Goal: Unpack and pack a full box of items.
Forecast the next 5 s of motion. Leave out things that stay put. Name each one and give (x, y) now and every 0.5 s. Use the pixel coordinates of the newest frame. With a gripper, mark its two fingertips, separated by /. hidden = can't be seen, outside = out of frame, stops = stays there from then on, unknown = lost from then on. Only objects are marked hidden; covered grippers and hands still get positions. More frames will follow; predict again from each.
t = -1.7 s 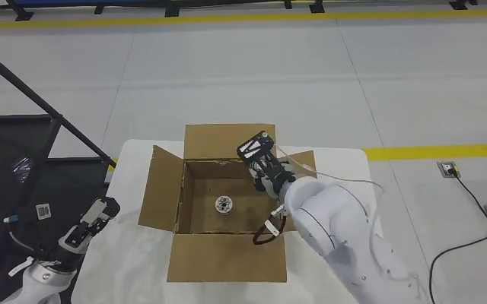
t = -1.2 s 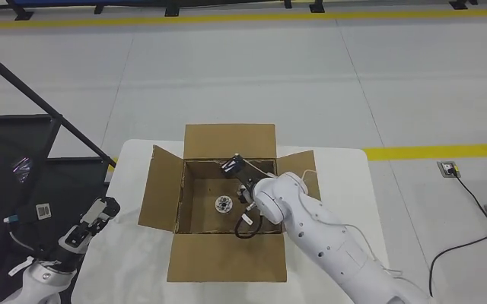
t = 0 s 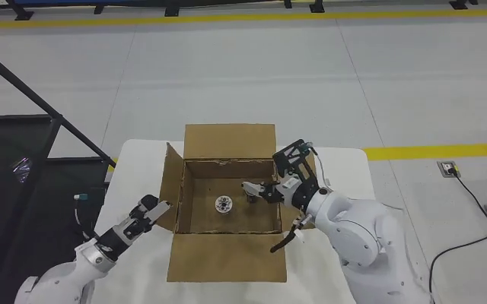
robot's left gripper: (156, 200)/(167, 204) (184, 206)/(203, 211) (190, 206)/(212, 210) (191, 206)/(213, 209) (172, 204)/(189, 207) (158, 268)/(171, 272) (187, 271)/(191, 275) (184, 252)/(179, 255) (176, 230)/(179, 232) (175, 219)/(190, 221) (182, 212)/(202, 213)
robot's right gripper: (242, 187)/(280, 162) (300, 176)/(326, 170) (288, 186)/(301, 176) (242, 203)/(259, 187) (231, 201)/(249, 184) (233, 178)/(253, 161) (257, 134)/(285, 132) (258, 138)/(278, 140) (263, 133)/(275, 135) (262, 138)/(266, 135) (255, 158)/(261, 156)

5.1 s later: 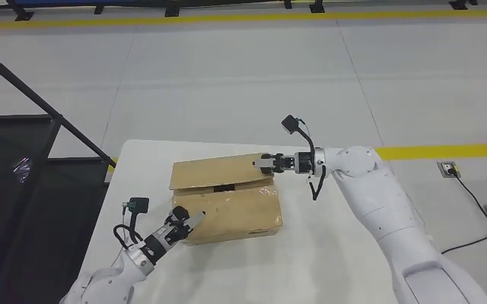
clear tape strip: (148, 217) (148, 217) (148, 217) (148, 217) (147, 216) (143, 215) (125, 211) (112, 205) (119, 194) (126, 183) (144, 180)
robot's left gripper: (183, 211)/(204, 213) (183, 208)/(204, 209) (133, 214)/(138, 204) (131, 221)/(145, 212) (148, 238)/(143, 219) (157, 220)/(141, 197) (137, 208)/(114, 193) (131, 201)/(106, 189) (130, 194)/(112, 183) (147, 183)/(143, 173) (160, 178)/(161, 169)
robot's right gripper: (254, 163)/(261, 163) (253, 174)/(258, 183) (253, 178)/(258, 187) (253, 178)/(258, 187) (253, 178)/(258, 187) (253, 178)/(258, 187) (253, 178)/(258, 187) (254, 176)/(257, 184) (255, 180)/(258, 187) (257, 181)/(259, 189) (264, 181)/(265, 188)

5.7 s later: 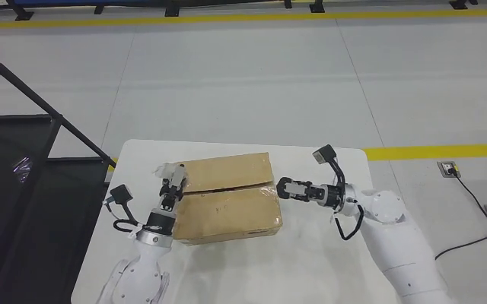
clear tape strip: (169, 176) (179, 177) (189, 177) (201, 180) (215, 184) (221, 189) (221, 190) (221, 190) stops
robot's left gripper: (176, 175)/(182, 166) (184, 173)/(194, 165) (200, 174)/(214, 166) (209, 173)/(225, 165) (217, 172)/(235, 165) (149, 173)/(148, 164) (145, 190)/(145, 181) (157, 183)/(161, 173) (174, 183)/(184, 173) (179, 185)/(190, 174) (163, 185)/(166, 174)
robot's right gripper: (286, 187)/(278, 186) (305, 198)/(292, 195) (309, 201)/(295, 197) (310, 202)/(296, 199) (309, 201)/(296, 199) (266, 180)/(264, 180) (235, 164)/(244, 175) (225, 164)/(242, 179) (226, 172)/(245, 185) (217, 175)/(235, 188) (205, 176)/(223, 187)

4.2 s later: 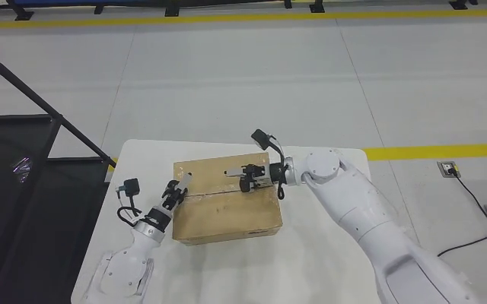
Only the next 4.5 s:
robot's left gripper: (178, 184)/(189, 174) (177, 185)/(186, 175) (143, 191)/(140, 180) (125, 210)/(117, 198) (125, 214)/(117, 202) (129, 212)/(124, 200) (131, 207)/(126, 195) (133, 206)/(128, 194) (135, 205)/(131, 193) (137, 204)/(133, 192)
robot's right gripper: (226, 171)/(242, 184) (211, 178)/(230, 189) (197, 178)/(217, 190) (175, 183)/(198, 195) (160, 192)/(185, 201) (172, 186)/(194, 196) (199, 178)/(215, 190) (216, 175)/(230, 188) (225, 173)/(237, 183) (238, 172)/(250, 183)

